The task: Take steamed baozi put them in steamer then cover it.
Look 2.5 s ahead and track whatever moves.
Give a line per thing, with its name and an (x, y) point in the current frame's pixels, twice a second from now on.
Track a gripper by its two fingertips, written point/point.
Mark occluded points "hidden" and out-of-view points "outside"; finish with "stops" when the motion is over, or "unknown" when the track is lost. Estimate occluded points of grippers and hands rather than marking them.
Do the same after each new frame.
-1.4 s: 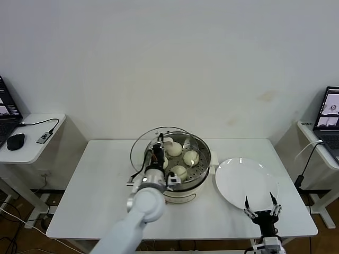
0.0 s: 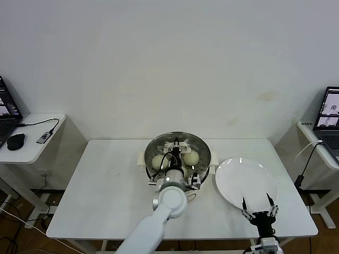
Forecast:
robot's left gripper: (179, 139)/(179, 140) (179, 137)/(179, 141) (178, 136)/(179, 149) (150, 142)/(161, 157) (105, 176)/(128, 184) (77, 199)/(102, 199)
robot's right gripper: (270, 196)/(247, 199) (268, 196)/(245, 200) (267, 197)/(245, 201) (265, 198)/(243, 201) (256, 200)/(234, 205) (249, 207)/(227, 213)

